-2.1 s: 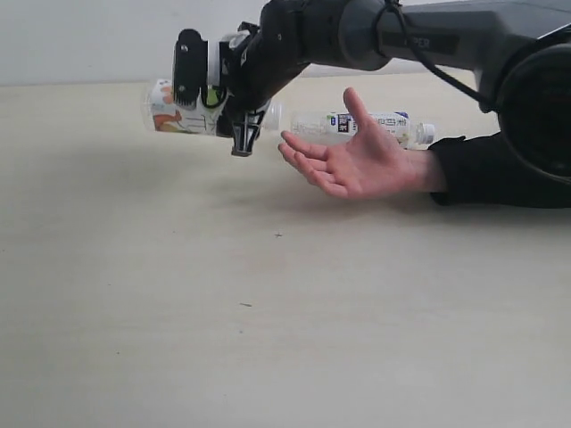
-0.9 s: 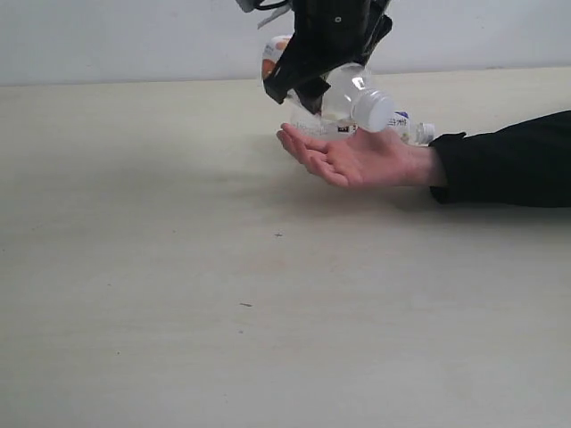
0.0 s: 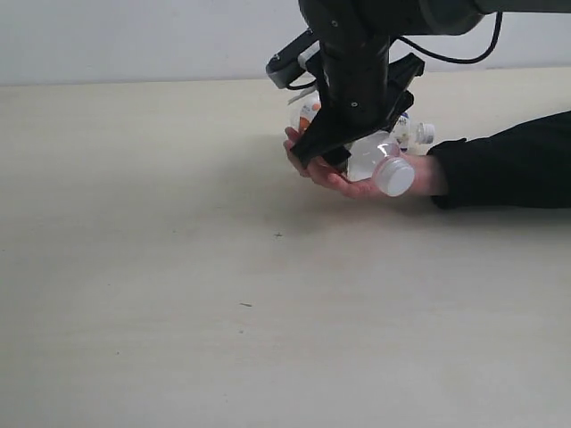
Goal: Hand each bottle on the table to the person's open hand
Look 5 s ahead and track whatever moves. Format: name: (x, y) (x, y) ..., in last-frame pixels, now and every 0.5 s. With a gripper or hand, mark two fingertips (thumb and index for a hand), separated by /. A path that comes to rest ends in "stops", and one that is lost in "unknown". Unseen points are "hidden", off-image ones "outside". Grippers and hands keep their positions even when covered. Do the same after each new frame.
clear bottle with butterfly and green circle label: (346, 144) (345, 149) (341, 147) (338, 128) (332, 119) hidden hidden hidden hidden hidden hidden
person's hand: (350, 105)/(287, 129) (348, 105)/(286, 130) (343, 101)/(280, 142) (360, 103)/(277, 145) (351, 70)/(307, 159) outside outside outside outside outside outside
robot's right gripper: (339, 167)/(381, 133) (329, 181)/(390, 133) (335, 126)/(400, 84) (569, 120)/outside outside stops

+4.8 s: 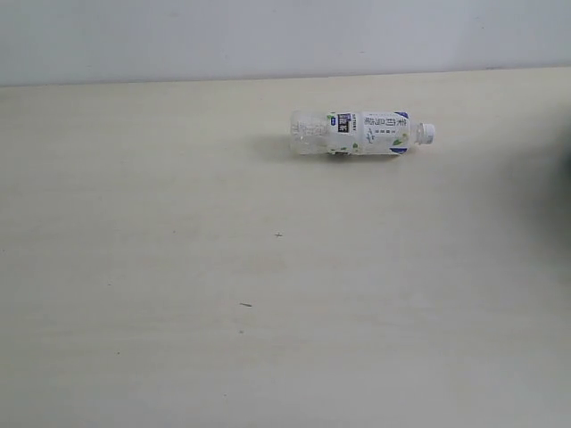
person's hand: outside outside outside (342, 94)/(282, 124) (339, 100)/(280, 133) (335, 108)/(277, 144) (327, 124)/(275, 152) (316, 141)/(275, 155) (315, 139)/(274, 156) (317, 135)/(275, 156) (314, 145)/(276, 161)
robot's right gripper: outside outside outside outside outside outside (524, 62)/(525, 62) (413, 91)/(413, 90) (396, 135)/(401, 95) (384, 134)/(389, 87) (380, 158)/(382, 114)

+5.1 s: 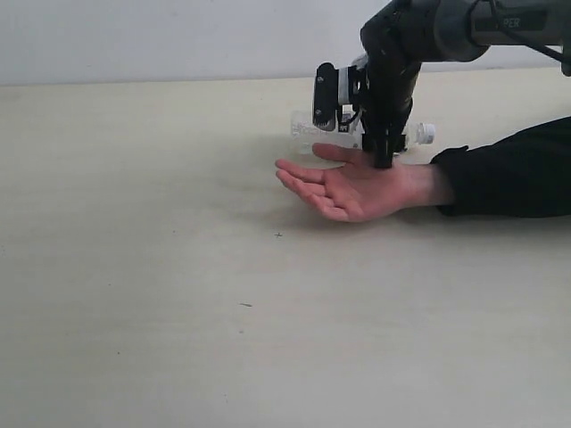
clear bottle with white and blue label: (360, 133) (367, 117) (377, 57) (360, 156) (344, 142) (340, 151) (333, 149) (351, 123) (437, 6) hidden hidden
person's hand: (314, 147)/(277, 162) (318, 142)/(279, 155) (327, 129)/(280, 144) (343, 127)/(283, 140) (346, 126)/(284, 140) (345, 125)/(284, 140) (342, 109)/(290, 134) (353, 90)/(300, 112) (418, 2)/(356, 2) outside outside
robot's right gripper: (380, 158)/(381, 116) (387, 141)/(389, 105) (375, 82)/(416, 61) (348, 173)/(390, 164) (332, 158)/(375, 155) (330, 160)/(379, 156) (319, 153)/(383, 148) (380, 91)/(390, 90) outside outside outside

